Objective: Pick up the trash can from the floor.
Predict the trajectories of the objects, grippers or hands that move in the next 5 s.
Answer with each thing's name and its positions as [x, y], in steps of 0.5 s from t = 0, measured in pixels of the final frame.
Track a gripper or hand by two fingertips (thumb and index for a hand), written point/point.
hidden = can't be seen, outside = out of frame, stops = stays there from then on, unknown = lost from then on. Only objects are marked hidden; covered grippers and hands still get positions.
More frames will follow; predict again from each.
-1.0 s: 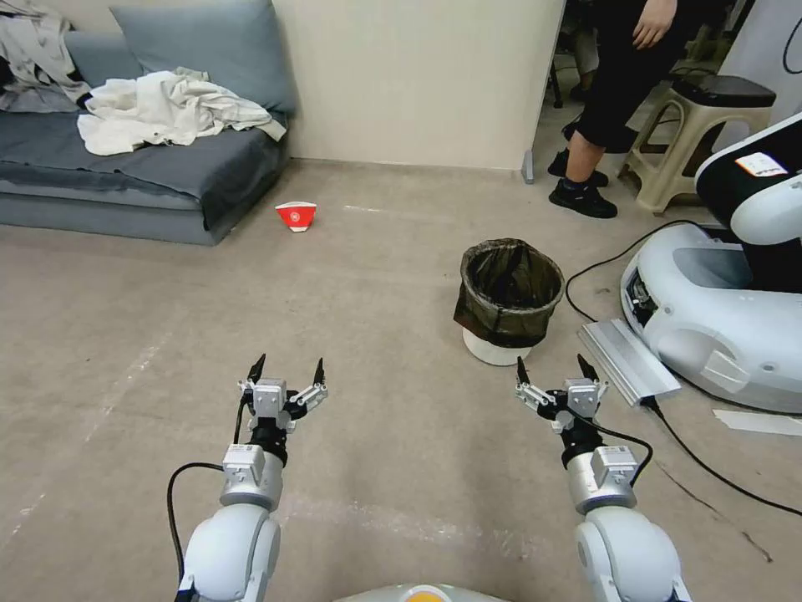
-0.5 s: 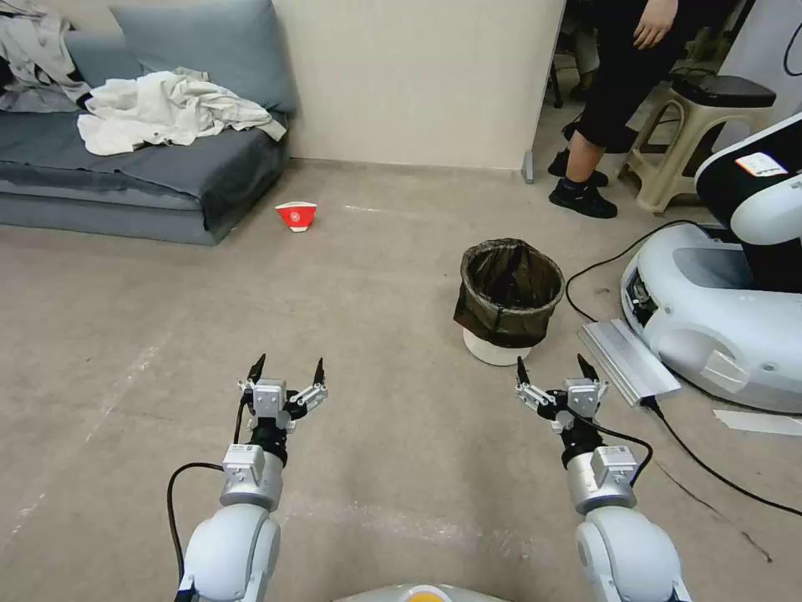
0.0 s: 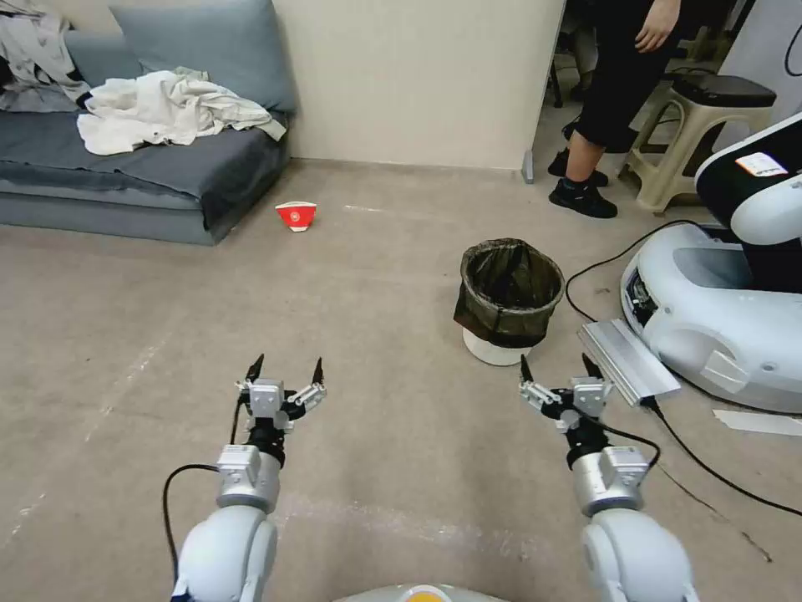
white trash can with black liner: [508, 301] [508, 301] [504, 300] [481, 298] [438, 294] [412, 292] [413, 299] [414, 318] [415, 338] [416, 360] [417, 376]
human hand: [635, 40]/[635, 48] [654, 35]/[655, 42] [652, 18]/[654, 25] [632, 13]/[634, 20] outside outside outside outside outside outside outside
robot's left gripper: [264, 355]/[322, 358] [238, 350]/[304, 351] [237, 356]/[301, 356] [236, 358]/[301, 357] [234, 356]/[299, 355] [230, 355]/[296, 354] stops
robot's right gripper: [583, 350]/[523, 351] [610, 333]/[543, 330] [609, 332]/[543, 329] [610, 332]/[543, 329] [613, 329]/[546, 326] stops

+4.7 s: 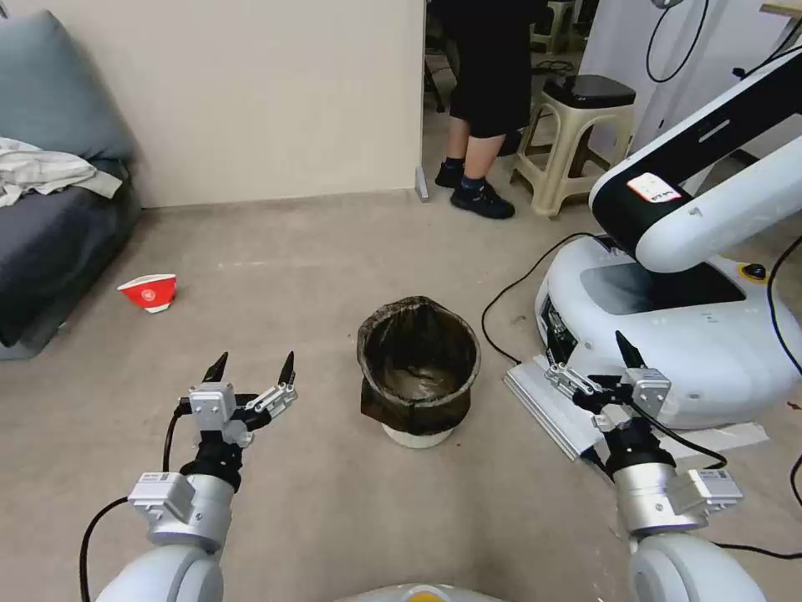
white trash can with black liner: [417, 370] [417, 380] [417, 390] [417, 396] stops
robot's left gripper: [229, 354]/[295, 352] [228, 352]/[294, 350] [232, 342]/[297, 342] [296, 345]/[352, 348] [350, 374]/[401, 379] [346, 363]/[396, 367] [345, 363]/[394, 368] [349, 369]/[396, 375] [348, 377]/[394, 383] [356, 381]/[385, 384] [365, 382]/[368, 383]
robot's right gripper: [619, 328]/[551, 325] [618, 326]/[551, 323] [617, 328]/[549, 326] [621, 332]/[553, 329] [627, 338]/[557, 335] stops

